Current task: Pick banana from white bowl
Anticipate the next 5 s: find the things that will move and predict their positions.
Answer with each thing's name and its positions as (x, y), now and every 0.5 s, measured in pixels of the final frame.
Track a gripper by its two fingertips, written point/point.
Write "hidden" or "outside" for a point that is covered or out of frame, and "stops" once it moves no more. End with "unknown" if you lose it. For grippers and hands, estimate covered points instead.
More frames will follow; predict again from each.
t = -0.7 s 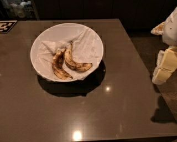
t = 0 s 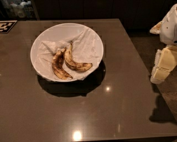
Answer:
robot gripper: (156, 82)/(153, 74) (143, 82)/(142, 73) (132, 80)/(131, 71) (120, 77)/(120, 68) (108, 74)/(109, 66) (104, 72)/(105, 64) (91, 70)/(93, 61) (81, 69)/(83, 60) (76, 70)/(79, 60) (73, 70)/(76, 60) (72, 70)/(75, 59)

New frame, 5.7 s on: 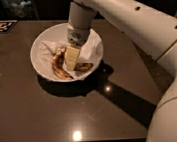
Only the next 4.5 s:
yellow spotted banana: (75, 61) (75, 61) (75, 61) (75, 61) (75, 61) (74, 59) (76, 53) (79, 48) (86, 50) (91, 52)
robot gripper: (70, 70)/(74, 59) (70, 71)/(74, 60) (71, 72)/(74, 61) (72, 71)/(74, 62) (72, 70)/(75, 62) (73, 69)/(75, 62) (78, 64)/(80, 57) (84, 60)/(85, 53) (92, 64)/(92, 55) (98, 66)/(97, 58)

